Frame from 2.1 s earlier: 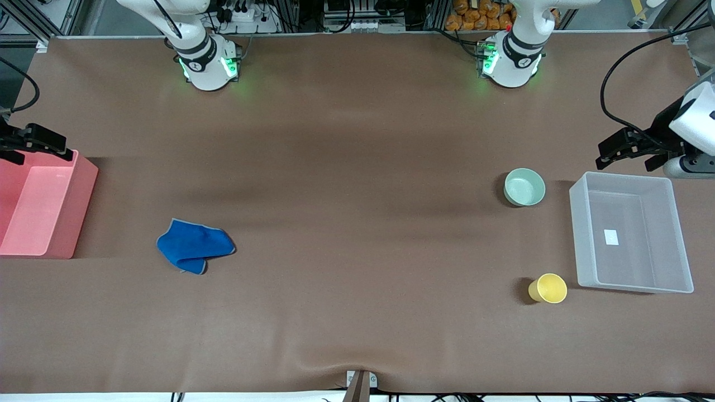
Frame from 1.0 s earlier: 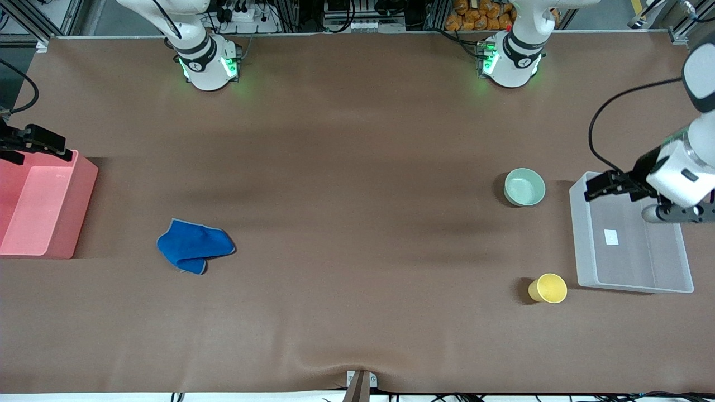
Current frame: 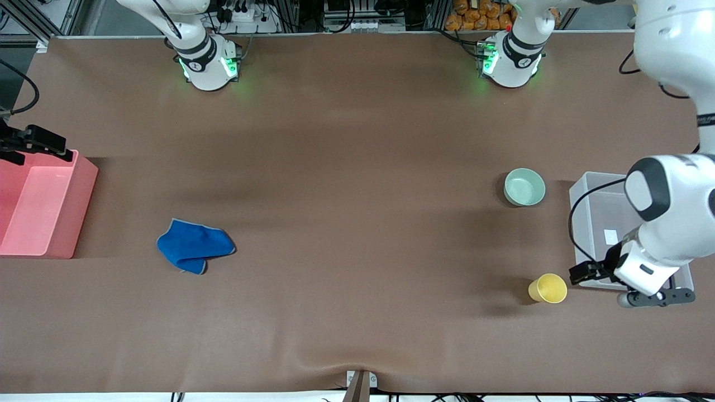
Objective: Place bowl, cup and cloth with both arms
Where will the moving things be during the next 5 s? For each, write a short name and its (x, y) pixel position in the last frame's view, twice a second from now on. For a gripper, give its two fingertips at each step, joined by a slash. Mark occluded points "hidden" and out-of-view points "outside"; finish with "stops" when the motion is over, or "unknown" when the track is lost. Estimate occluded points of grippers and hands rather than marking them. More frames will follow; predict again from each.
yellow cup: (547, 288) (547, 288) (547, 288) (547, 288) (548, 294) (564, 285) (610, 260) (611, 258) (612, 255) stops
robot's left gripper: (574, 281)/(609, 278) (557, 296)/(589, 293) (553, 297)/(581, 294) (551, 295)/(573, 294) (562, 297)/(563, 297) (580, 286)/(580, 286) (639, 259)/(640, 259) (651, 256)/(652, 255) (642, 256)/(643, 256) (629, 255)/(630, 255) (623, 258)/(634, 258)
robot's right gripper: (26, 161)/(70, 157) (26, 161)/(70, 158) (26, 161)/(70, 158) (27, 162)/(71, 158) (28, 161)/(71, 158) (42, 155)/(83, 151) (51, 153)/(91, 149) (86, 194)/(126, 185) (141, 238)/(175, 231) (147, 255)/(180, 250) (155, 250)/(186, 249)

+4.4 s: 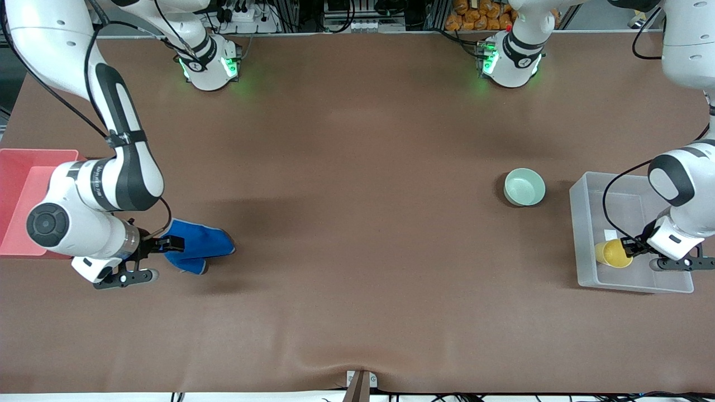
mint green bowl: (524, 186) (524, 186) (524, 186) (524, 186) (524, 186) (524, 186) (524, 186) (523, 189) (523, 192) (539, 202) (589, 200)
robot's left gripper: (629, 255)/(630, 255) (625, 257)/(632, 257) (624, 255)/(649, 256) (611, 241)/(636, 241) (564, 223)/(587, 222) (539, 209)/(562, 206) (528, 200)/(552, 198) (520, 190)/(544, 188) (530, 190)/(536, 189) (554, 201)/(555, 201) (606, 202)/(608, 202)
robot's right gripper: (147, 254)/(180, 249) (153, 249)/(184, 248) (160, 252)/(190, 253) (158, 257)/(187, 260) (158, 258)/(186, 262) (160, 256)/(188, 260) (162, 255)/(189, 258) (173, 258)/(179, 258) (173, 260)/(174, 260) (170, 264)/(171, 264) (172, 259)/(173, 259)

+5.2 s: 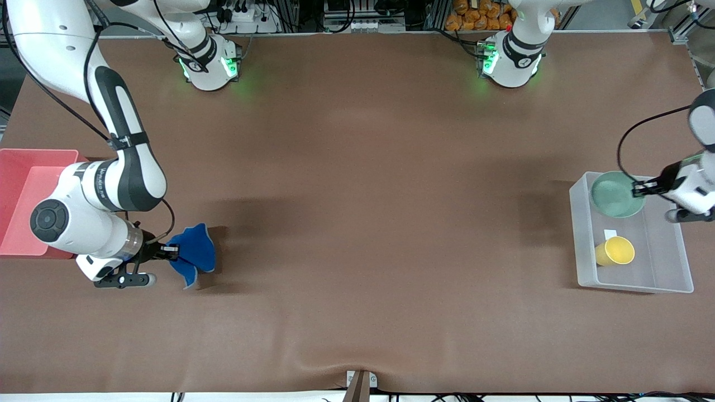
mint green bowl: (617, 194) (627, 198) (628, 202) (621, 205) (616, 209) stops
blue cloth: (191, 252) (189, 252) (177, 259) (151, 256) (108, 232) (52, 207) (18, 207) (22, 224) stops
robot's left gripper: (635, 194)/(636, 194) (651, 194)/(652, 194) (644, 201)/(645, 201) (633, 205)/(634, 205) (628, 210)/(634, 209) (618, 219)/(639, 219) (640, 214)/(673, 215) (645, 208)/(682, 209) (636, 187)/(675, 184) (634, 138)/(679, 135) (642, 165)/(690, 161)
robot's right gripper: (174, 257)/(174, 257) (174, 256)/(175, 256) (162, 263)/(163, 263) (126, 262)/(127, 262) (78, 228)/(79, 228) (20, 211)/(22, 211) outside outside outside/(46, 206) (35, 148)/(80, 147) (38, 143)/(82, 143)

